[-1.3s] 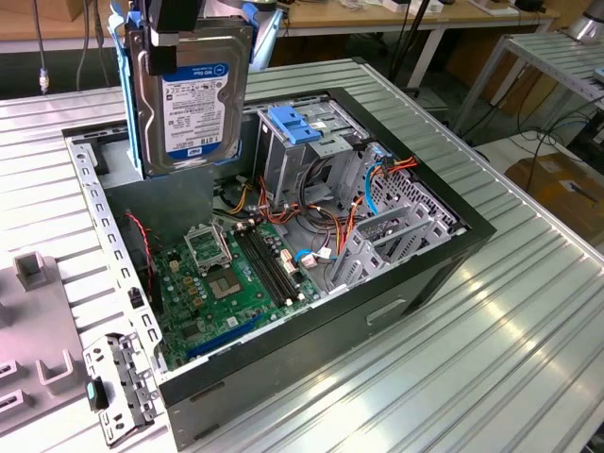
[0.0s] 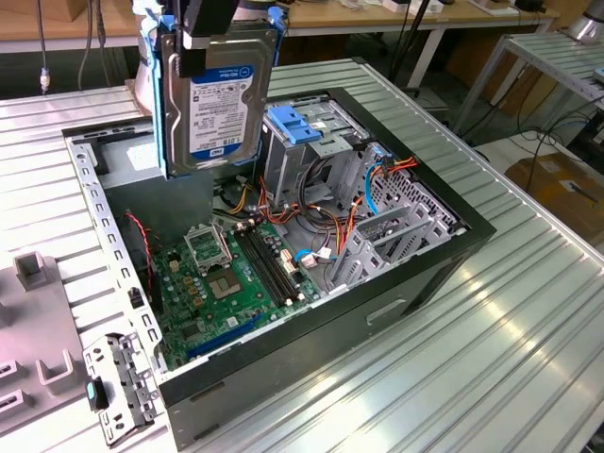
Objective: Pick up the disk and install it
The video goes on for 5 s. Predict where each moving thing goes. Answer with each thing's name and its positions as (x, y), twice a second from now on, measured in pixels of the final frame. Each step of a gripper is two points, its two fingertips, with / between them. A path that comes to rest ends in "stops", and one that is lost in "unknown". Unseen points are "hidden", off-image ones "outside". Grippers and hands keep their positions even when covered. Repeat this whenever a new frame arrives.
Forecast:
hard disk in blue caddy: (213, 96) (221, 95) (229, 94) (237, 93) (245, 95) (255, 101) (265, 108) (281, 116) (307, 128) (333, 140) (354, 145)
gripper: (184, 57)/(196, 74) (208, 55)/(221, 72) (210, 55)/(224, 72) (210, 55)/(224, 72) (211, 54)/(224, 71) (220, 64)/(234, 81) (228, 72)/(242, 89) (250, 75)/(265, 92) (275, 77)/(291, 93) (314, 106)/(331, 124) (347, 116)/(365, 133)

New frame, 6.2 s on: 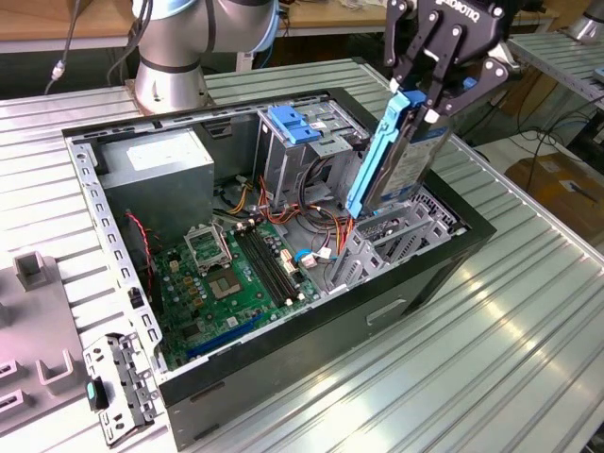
hard disk in blue caddy: (401, 153) (406, 159) (411, 165) (415, 170) (415, 173) (414, 176) (414, 177) (412, 181) (410, 184) (409, 186) (407, 189)
gripper: (397, 121)/(415, 137) (411, 127)/(429, 143) (411, 135)/(429, 151) (411, 140)/(428, 157) (410, 143)/(428, 159) (410, 146)/(427, 163) (409, 148)/(426, 165) (407, 152)/(423, 169) (405, 155)/(422, 171) stops

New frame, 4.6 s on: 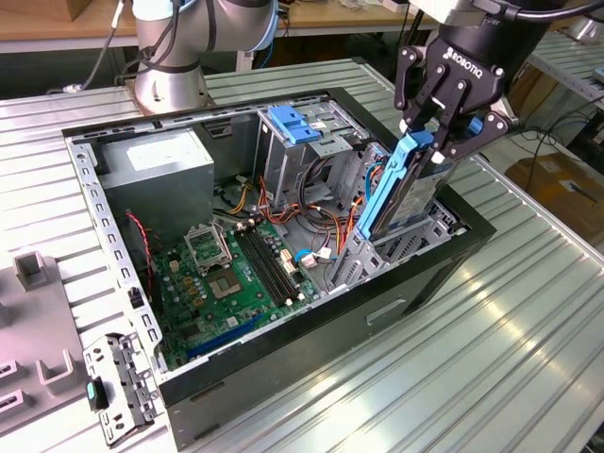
hard disk in blue caddy: (409, 187) (407, 190) (405, 193) (404, 195) (403, 197) (403, 197) (396, 210) (380, 241) (377, 247) stops
gripper: (404, 157)/(421, 173) (403, 159)/(420, 175) (401, 163)/(417, 179) (399, 167)/(415, 183) (398, 169)/(414, 185) (398, 169)/(414, 185) (398, 169)/(414, 185) (394, 170)/(414, 191) (390, 178)/(410, 199) (394, 196)/(398, 201) (393, 206)/(393, 206)

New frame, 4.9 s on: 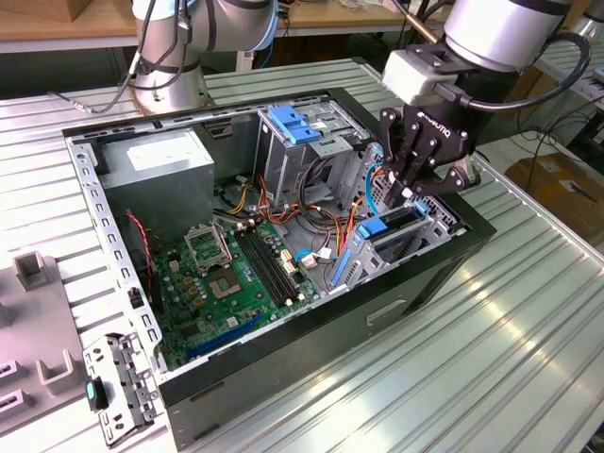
gripper: (394, 204)/(394, 205) (391, 210)/(392, 210) (391, 211)/(391, 211) (391, 211)/(391, 211) (391, 211)/(391, 211) (395, 209)/(395, 210) (407, 204)/(408, 205) (412, 203)/(412, 203) (415, 199)/(415, 199) stops

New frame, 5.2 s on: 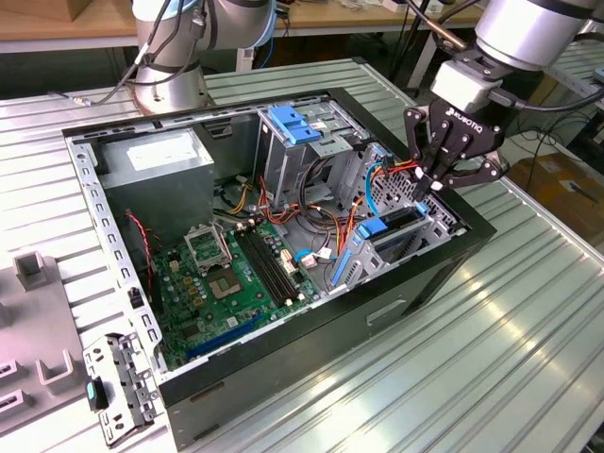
gripper: (420, 196)/(420, 196) (426, 192)/(426, 193) (429, 191)/(429, 191) (432, 185)/(433, 186) (437, 182)/(438, 183) (442, 180)/(442, 180) (443, 180)/(443, 181) (441, 178)/(442, 178) (438, 173)/(438, 173) (434, 168)/(434, 168) (430, 163)/(431, 163)

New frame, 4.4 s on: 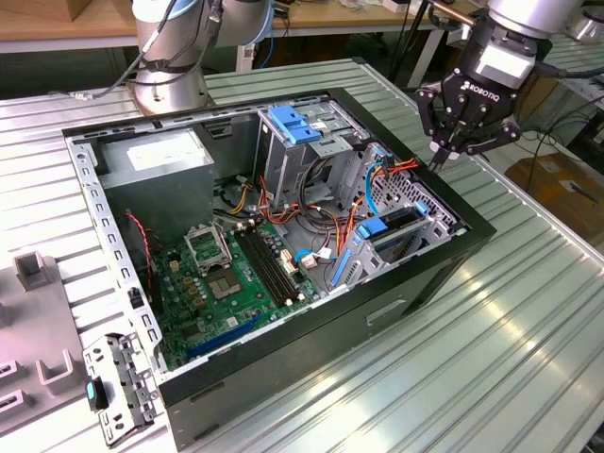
gripper: (435, 169)/(435, 169) (431, 163)/(431, 164) (427, 157)/(427, 157) (426, 156)/(427, 156) stops

